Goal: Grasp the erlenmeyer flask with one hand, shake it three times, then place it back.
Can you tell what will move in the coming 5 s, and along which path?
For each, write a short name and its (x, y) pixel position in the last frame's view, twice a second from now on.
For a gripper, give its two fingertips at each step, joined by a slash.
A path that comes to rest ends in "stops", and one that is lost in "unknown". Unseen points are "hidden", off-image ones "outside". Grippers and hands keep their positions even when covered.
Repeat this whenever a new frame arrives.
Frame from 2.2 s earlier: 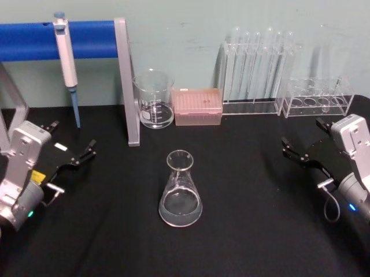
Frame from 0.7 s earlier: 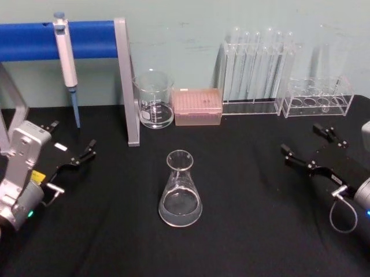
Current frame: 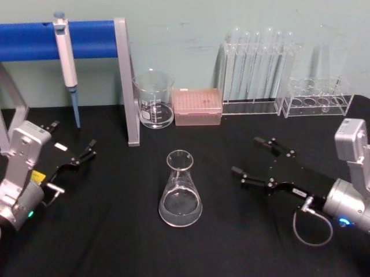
robot's right gripper: (236, 170)/(258, 142) (208, 183)/(224, 153) (193, 187)/(207, 156) (183, 187)/(195, 156) (174, 184)/(185, 153) (170, 186)/(182, 155) (171, 182)/(183, 151) (171, 183)/(183, 151) (171, 183)/(183, 151) (172, 177)/(180, 157) (174, 174)/(179, 159)

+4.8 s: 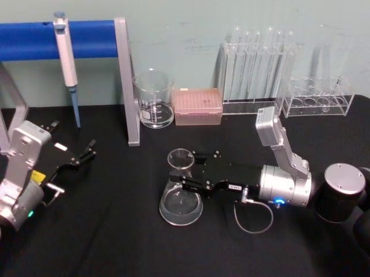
glass erlenmeyer flask: (181, 190) (180, 190) (188, 150) (201, 125) (217, 110) (211, 108) (172, 128) (171, 135) (229, 122) (253, 117) (212, 127)
robot's right gripper: (174, 174)/(179, 159) (173, 174)/(179, 160) (180, 138)/(187, 125) (203, 84)/(216, 73) (226, 77)/(241, 68) (215, 83)/(229, 74) (158, 107)/(171, 95) (146, 115)/(158, 101) (219, 95)/(234, 85) (265, 95)/(282, 88) (204, 106)/(218, 95)

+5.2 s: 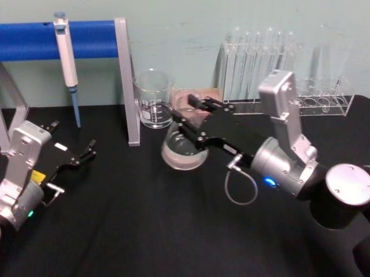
glass erlenmeyer flask: (185, 133) (170, 137) (202, 127) (221, 120) (217, 122) (205, 126) (174, 139) (172, 142) (172, 143) (174, 152) (179, 166)
robot's right gripper: (176, 113)/(189, 101) (155, 121)/(167, 107) (191, 107)/(205, 95) (249, 98)/(265, 90) (246, 97)/(262, 89) (198, 106)/(211, 95) (166, 120)/(177, 107) (164, 122)/(175, 109) (164, 123)/(175, 110) (165, 131)/(176, 118) (170, 148)/(180, 135)

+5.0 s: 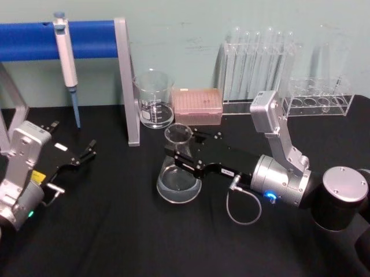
glass erlenmeyer flask: (179, 166) (181, 175) (182, 182) (182, 184) stops
robot's right gripper: (170, 148)/(180, 135) (172, 157)/(182, 144) (173, 164)/(183, 152) (173, 167)/(182, 154) (173, 167)/(182, 155) (173, 167)/(183, 155) (173, 167)/(183, 155) (171, 171)/(185, 151) (168, 175)/(188, 148) (168, 175)/(188, 148) (171, 180)/(190, 153)

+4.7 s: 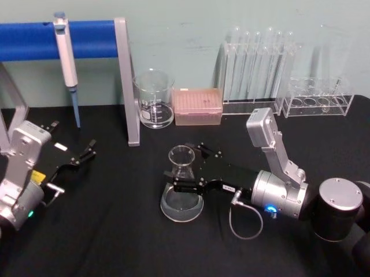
robot's right gripper: (168, 175)/(188, 149) (176, 184)/(195, 156) (203, 191)/(222, 164) (236, 156)/(262, 137) (235, 128)/(266, 114) (236, 138)/(268, 127) (238, 145)/(269, 134) stops

